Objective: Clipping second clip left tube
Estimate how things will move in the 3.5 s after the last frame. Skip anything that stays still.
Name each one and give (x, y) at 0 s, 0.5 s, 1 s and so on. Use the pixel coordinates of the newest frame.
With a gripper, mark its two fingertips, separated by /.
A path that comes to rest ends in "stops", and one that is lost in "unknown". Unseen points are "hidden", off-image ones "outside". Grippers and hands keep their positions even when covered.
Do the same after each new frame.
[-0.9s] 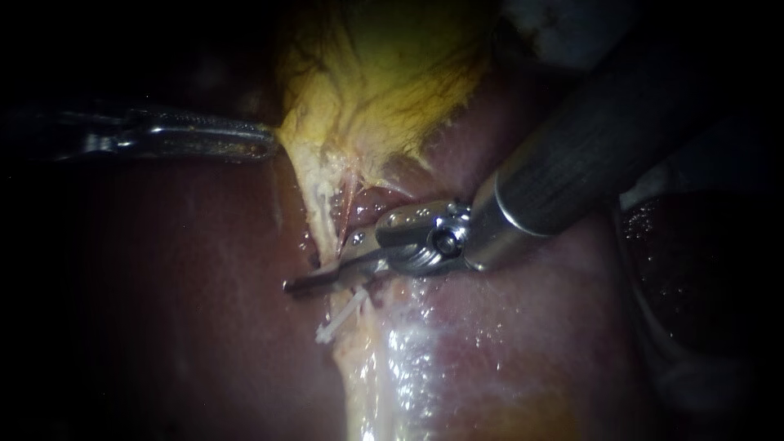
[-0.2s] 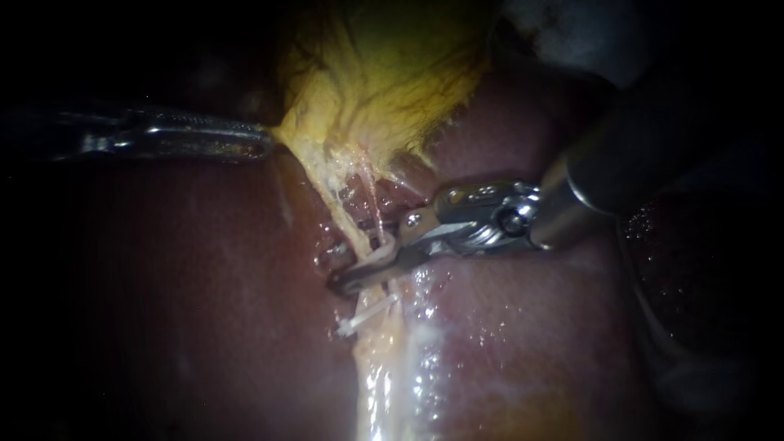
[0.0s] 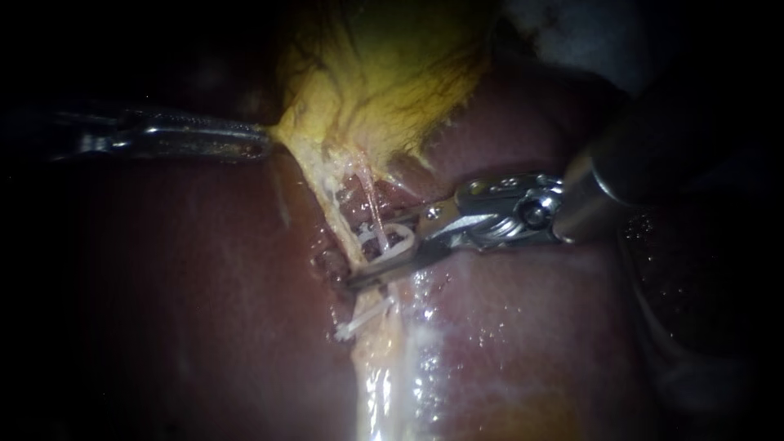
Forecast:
white plastic surgical clip: (383, 247) (436, 252) (405, 261) (394, 269) (380, 277) (360, 287) (351, 307) (344, 320)
pale yellow tissue tube: (348, 244) (334, 250) (334, 250) (335, 250) (336, 250) (336, 251) stops
right gripper: (348, 287)/(360, 229) (403, 299)/(408, 232) (383, 312)/(369, 240) (370, 314)/(360, 250) (356, 318)/(347, 260) (338, 327)/(326, 270) (332, 351)/(312, 296) (318, 356)/(304, 322)

